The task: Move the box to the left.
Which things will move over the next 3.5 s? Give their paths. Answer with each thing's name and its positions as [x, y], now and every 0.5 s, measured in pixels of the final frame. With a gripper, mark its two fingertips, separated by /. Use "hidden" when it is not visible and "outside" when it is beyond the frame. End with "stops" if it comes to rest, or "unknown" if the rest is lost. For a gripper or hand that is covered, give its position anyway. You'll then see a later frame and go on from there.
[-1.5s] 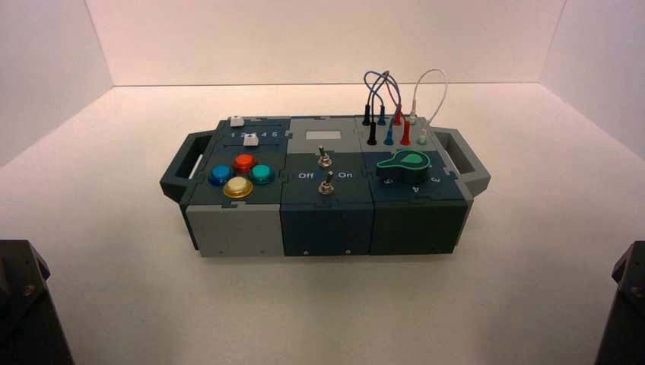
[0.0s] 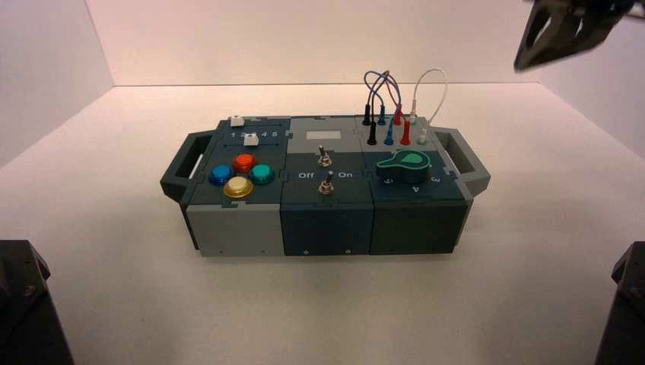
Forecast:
grey control box with buttons and wires: [326, 181] [321, 182] [317, 182] [312, 182] [234, 190] [170, 195] stops
robot's left gripper: outside outside outside outside stops
robot's right gripper: [532, 56]/[532, 56] [516, 130]/[516, 130] [493, 155]/[493, 155] [466, 158]/[466, 158] [405, 174]/[405, 174] [338, 166]/[338, 166] [367, 177]/[368, 177] unknown

